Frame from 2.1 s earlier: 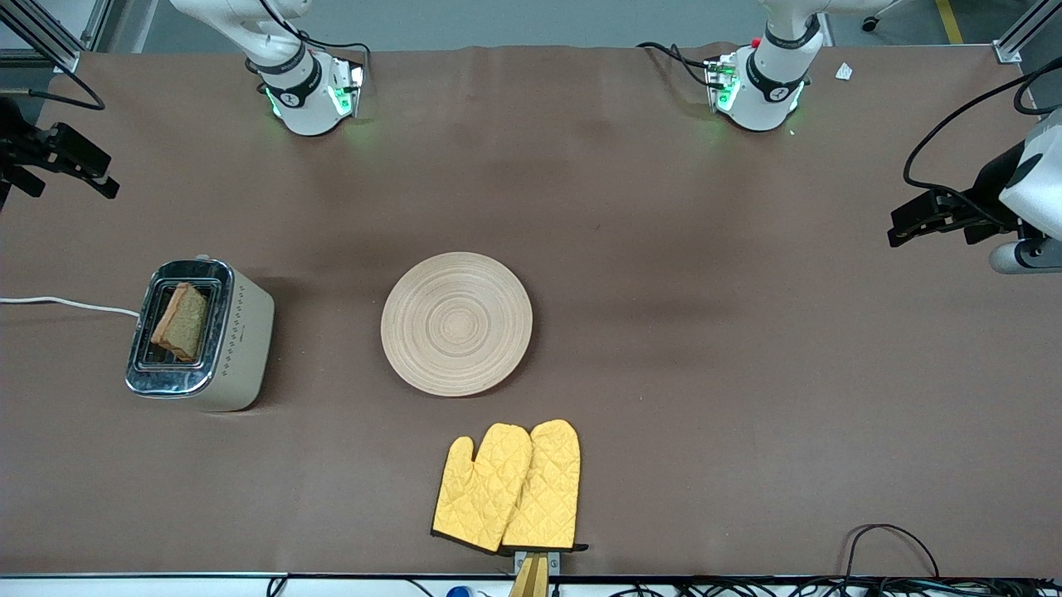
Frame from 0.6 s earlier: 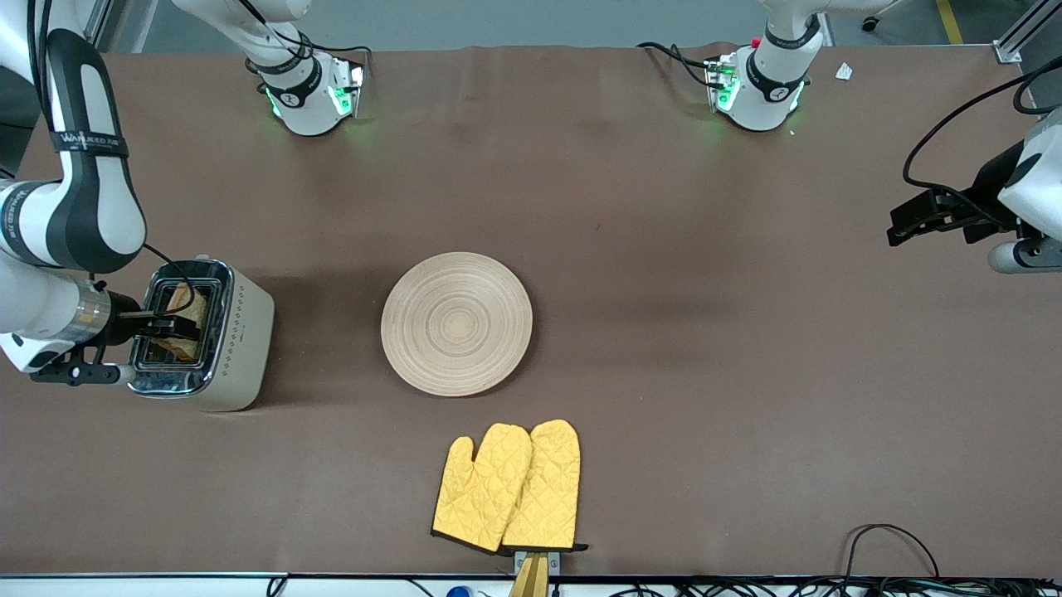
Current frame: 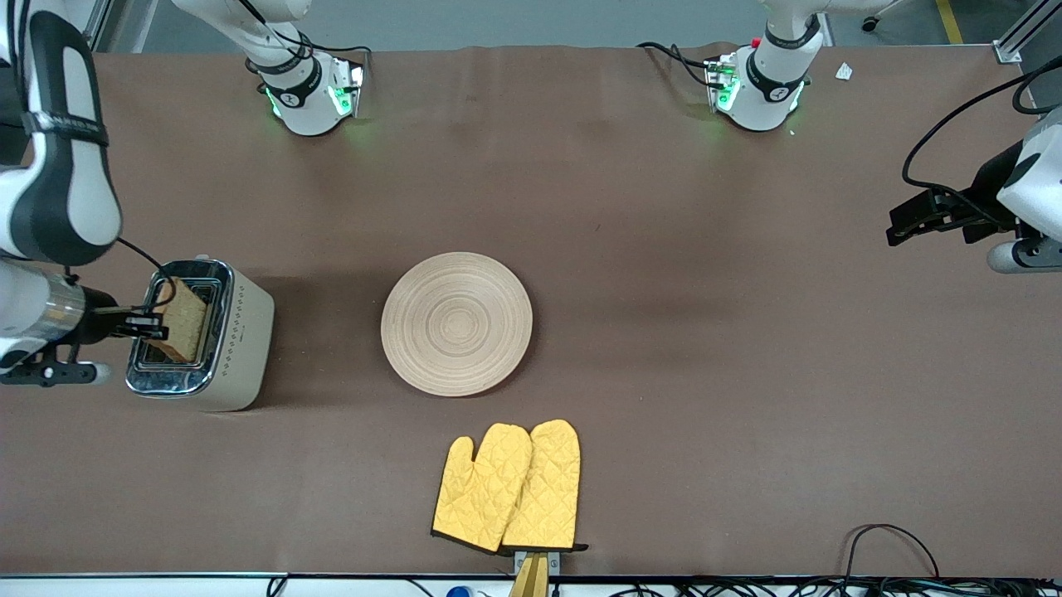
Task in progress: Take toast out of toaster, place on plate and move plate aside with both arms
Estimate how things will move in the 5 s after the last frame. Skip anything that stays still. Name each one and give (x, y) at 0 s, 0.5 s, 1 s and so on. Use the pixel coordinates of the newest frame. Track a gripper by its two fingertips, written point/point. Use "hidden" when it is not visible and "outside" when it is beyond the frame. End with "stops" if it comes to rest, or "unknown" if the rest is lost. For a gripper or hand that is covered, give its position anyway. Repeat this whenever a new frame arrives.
slice of toast: (181, 320) (242, 301) (388, 317) (435, 337) (445, 352) stops
robot's left gripper: (892, 240)/(962, 238) (892, 240)/(962, 237) (893, 240)/(963, 237) (893, 240)/(963, 237) (893, 240)/(963, 237) (893, 240)/(963, 238) (800, 267)/(845, 272) (628, 304)/(668, 310) (553, 316)/(589, 318) (522, 322)/(556, 320) (500, 316)/(533, 313)
robot's right gripper: (158, 334)/(164, 333) (218, 308)/(223, 309) (374, 326)/(378, 328) (428, 339)/(440, 346) (423, 351)/(463, 376) (243, 355)/(295, 375) (119, 310)/(178, 319) (46, 228)/(113, 234) (16, 214)/(88, 221) (9, 215)/(81, 222) (0, 206)/(71, 215)

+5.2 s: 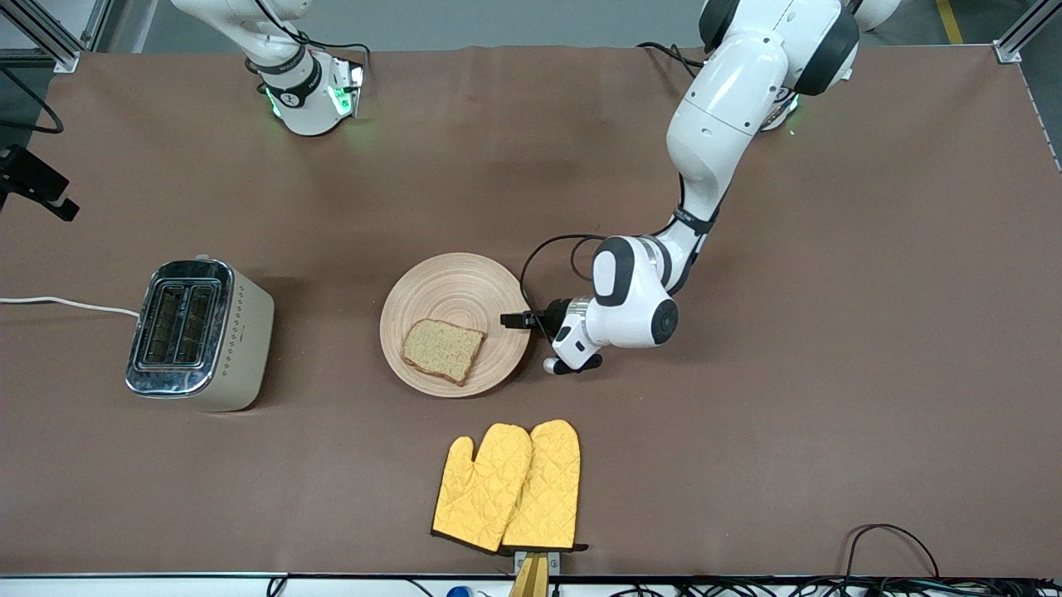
slice of toast: (443, 350) (440, 352) (449, 358) (532, 353) (630, 334) (693, 331) (731, 342) (760, 350) stops
round wooden plate: (456, 323) (452, 324) (460, 328) (547, 324) (647, 307) (711, 305) (747, 315) (775, 322) stops
robot's left gripper: (501, 319)/(532, 315) (505, 322)/(516, 320) (511, 321)/(517, 321) (601, 321)/(604, 321) (709, 309)/(711, 311) (794, 304)/(794, 305) (833, 316)/(833, 318) (833, 320)/(833, 321) (834, 321)/(835, 322) (839, 321)/(841, 327) (862, 326)/(876, 338)

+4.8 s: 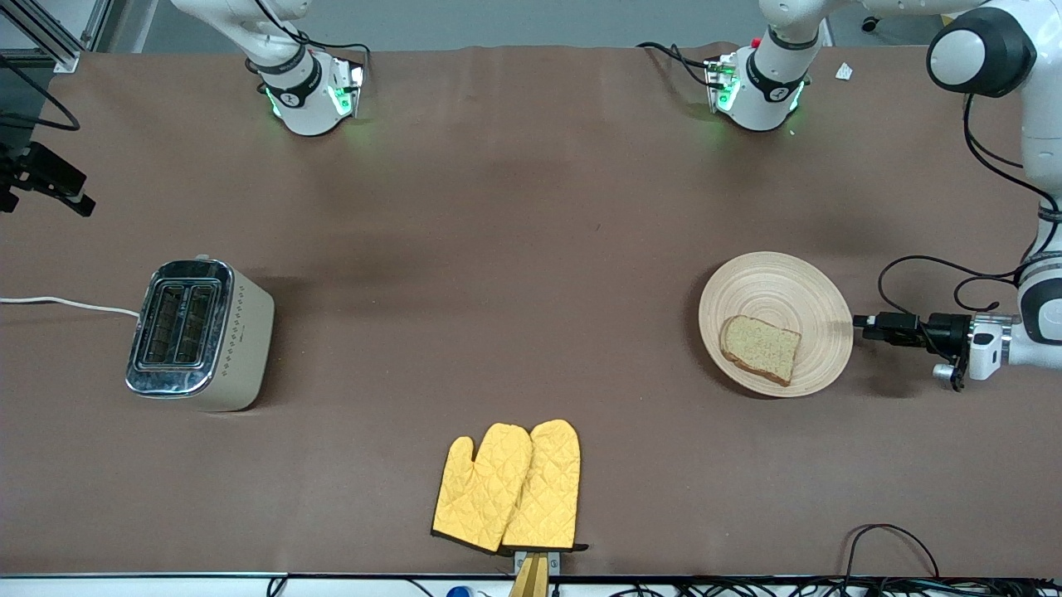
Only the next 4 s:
robot's left gripper: (854, 321)/(863, 332) (876, 342)/(901, 357) (910, 338)/(954, 355) (865, 270)/(924, 280) (851, 211)/(914, 219) (835, 203)/(903, 209) (834, 209)/(903, 204) (855, 215)/(924, 204) (884, 222)/(953, 209)
robot's right gripper: (16, 206)/(88, 210) (19, 211)/(90, 215) (29, 202)/(99, 206) (33, 196)/(102, 200) stops

